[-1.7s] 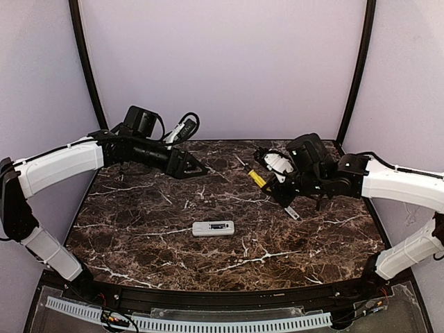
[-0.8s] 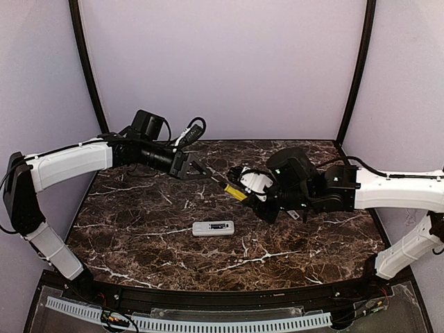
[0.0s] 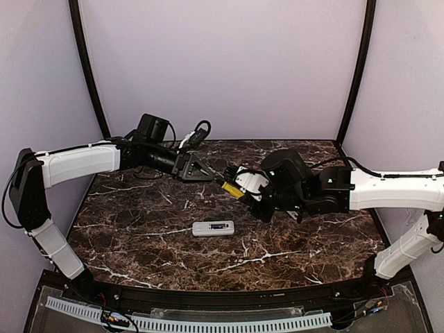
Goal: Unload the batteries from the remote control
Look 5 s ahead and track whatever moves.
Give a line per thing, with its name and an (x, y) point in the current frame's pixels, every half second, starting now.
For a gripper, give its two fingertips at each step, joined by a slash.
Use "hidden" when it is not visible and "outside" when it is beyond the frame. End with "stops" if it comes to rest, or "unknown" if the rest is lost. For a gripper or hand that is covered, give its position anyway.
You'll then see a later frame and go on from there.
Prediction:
yellow-handled screwdriver: (225, 186) (226, 186) (226, 187) (226, 187) (225, 181) (227, 165) (232, 162) (237, 165) stops
left gripper: (213, 180)/(215, 174) (214, 180)/(215, 176) (214, 180)/(215, 178) (214, 180)/(215, 178) (210, 174)/(210, 172) (209, 161)/(209, 159) (215, 158)/(215, 156) (219, 161)/(219, 158) (222, 163)/(222, 161) stops
right gripper: (239, 200)/(243, 194) (239, 200)/(244, 195) (240, 200)/(244, 195) (235, 209)/(248, 193) (248, 185)/(251, 180) (249, 174)/(251, 170) (244, 172)/(250, 166) (241, 168)/(246, 163) (237, 165)/(240, 162) stops

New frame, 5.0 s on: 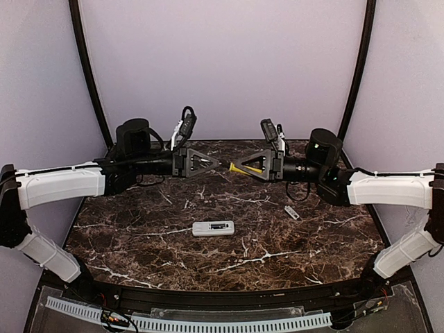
yellow-handled screwdriver: (238, 167) (237, 166) (236, 165) (235, 169) (243, 172) (259, 173) (269, 176) (273, 180) (276, 182) (279, 185) (280, 187)
left gripper: (220, 164)/(220, 162) (219, 163)/(219, 160) (218, 163)/(218, 160) (216, 164)/(216, 161) (205, 168)/(206, 164) (187, 176)/(191, 172) (182, 191)/(187, 187) (185, 206)/(193, 200) (192, 220)/(198, 213) (197, 234)/(202, 225) (199, 237)/(202, 223)
right gripper: (235, 165)/(237, 163) (235, 165)/(237, 163) (234, 165)/(236, 163) (234, 169)/(236, 167) (244, 173)/(246, 170) (260, 174)/(262, 171) (269, 177)/(271, 174) (273, 181)/(275, 177) (276, 184)/(278, 180) (279, 187)/(281, 183) (280, 189)/(282, 185)

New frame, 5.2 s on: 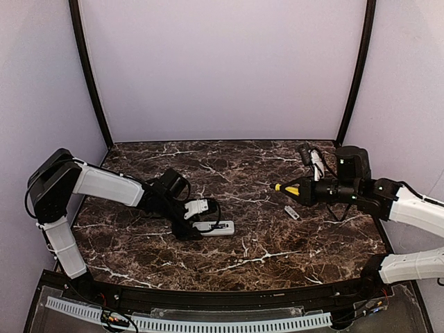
yellow-handled screwdriver: (280, 188) (281, 188) (280, 189) (268, 183) (249, 192) (247, 195) (248, 200) (254, 210) (260, 220) (261, 224) (259, 224)
white remote control: (213, 228) (214, 226) (216, 215) (213, 197) (214, 196) (214, 198) (217, 204) (223, 217) (230, 231) (231, 233) (230, 235)
purple battery: (218, 227) (219, 225) (221, 214) (218, 195) (219, 194) (219, 197) (221, 203) (228, 216) (235, 228) (236, 231) (236, 233)
left gripper: (200, 238)/(202, 222) (204, 235)/(202, 221) (206, 226)/(203, 212) (203, 207)/(199, 193) (204, 206)/(200, 192) (204, 209)/(200, 194) (206, 215)/(203, 200) (212, 228)/(209, 213) (219, 240)/(216, 226) (221, 242)/(218, 228) (221, 244)/(219, 229)
right gripper: (280, 190)/(282, 186) (281, 190)/(283, 186) (280, 191)/(282, 187) (268, 185)/(270, 181) (250, 194)/(250, 190) (248, 197)/(247, 193) (249, 202)/(248, 198) (255, 212)/(254, 208) (262, 221)/(260, 218) (262, 225)/(260, 221) (261, 225)/(259, 221)

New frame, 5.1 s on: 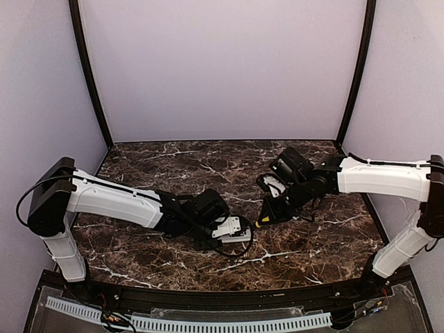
yellow-handled screwdriver: (259, 223) (258, 225) (256, 224) (255, 223) (255, 224) (255, 224) (255, 224) (255, 225) (257, 232) (258, 235) (258, 236)
white remote control: (230, 235) (230, 235) (230, 234) (230, 234) (229, 234) (229, 234) (229, 235) (228, 235) (227, 242) (228, 246) (227, 248)
purple battery: (236, 234) (236, 234) (235, 233) (235, 233) (235, 233) (235, 233) (234, 233) (234, 234) (232, 241) (233, 245) (232, 247)
left gripper: (221, 244)/(219, 230) (221, 244)/(219, 229) (221, 243)/(219, 229) (221, 243)/(218, 229) (221, 243)/(218, 229) (221, 243)/(218, 229) (220, 244)/(217, 229) (219, 244)/(217, 230) (217, 251)/(215, 237) (216, 255)/(215, 240) (215, 256)/(214, 242)
right gripper: (260, 225)/(258, 221) (259, 226)/(257, 222) (257, 225)/(255, 221) (256, 225)/(254, 221) (256, 225)/(254, 221) (255, 225)/(253, 221) (256, 226)/(254, 222) (257, 227)/(255, 223) (259, 233)/(257, 229) (259, 237)/(257, 232) (259, 237)/(257, 233)

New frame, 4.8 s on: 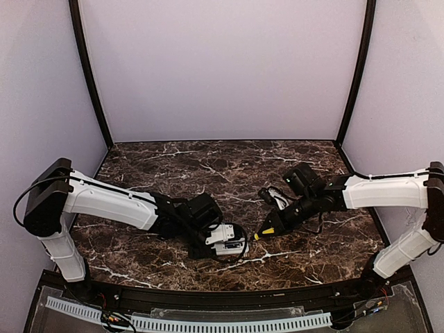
yellow-handled screwdriver: (258, 236) (258, 236) (258, 237) (258, 237) (257, 238) (257, 238) (256, 239) (252, 242) (251, 243) (255, 241) (259, 239)
white remote control: (228, 248) (226, 248) (224, 249) (223, 250) (223, 250) (223, 250) (222, 250) (231, 254) (236, 255) stops
purple battery: (233, 246) (232, 247) (230, 248) (229, 248) (228, 248) (228, 248) (227, 249) (236, 276) (236, 293) (228, 295) (221, 296)
left gripper: (216, 256)/(214, 241) (215, 257)/(214, 242) (213, 258)/(212, 243) (212, 258)/(211, 243) (212, 258)/(210, 243) (212, 258)/(210, 243) (210, 259)/(210, 244) (220, 262)/(219, 247) (224, 264)/(223, 248) stops
right gripper: (259, 237)/(257, 233) (259, 237)/(257, 233) (259, 239)/(257, 234) (259, 239)/(257, 235) (259, 240)/(257, 236) (259, 240)/(257, 236) (258, 241)/(256, 237) (254, 243)/(252, 239) (253, 244)/(251, 240) (257, 243)/(255, 239) (261, 240)/(259, 236)

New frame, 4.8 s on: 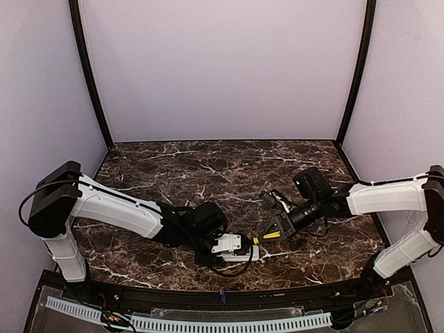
yellow-handled screwdriver: (258, 240) (261, 237) (264, 229) (267, 220) (270, 218) (269, 220) (268, 222) (267, 221) (266, 212) (263, 197) (263, 193)
white remote control: (237, 254) (235, 250) (234, 249) (234, 249) (234, 249) (234, 249) (234, 249) (234, 249) (229, 237) (220, 214) (215, 216)
left gripper: (225, 263)/(225, 248) (223, 260)/(223, 242) (218, 259)/(221, 236) (214, 260)/(219, 233) (214, 262)/(218, 235) (219, 259)/(223, 235) (221, 257)/(224, 238) (221, 254)/(224, 239) (216, 243)/(219, 228) (207, 221)/(209, 205) (203, 223)/(206, 207)
right gripper: (259, 241)/(257, 237) (263, 238)/(261, 234) (266, 230)/(264, 226) (269, 222)/(268, 218) (272, 221)/(270, 216) (271, 223)/(269, 218) (270, 224)/(268, 220) (270, 223)/(268, 219) (268, 214)/(266, 210) (264, 199)/(263, 195) (265, 195)/(263, 191)

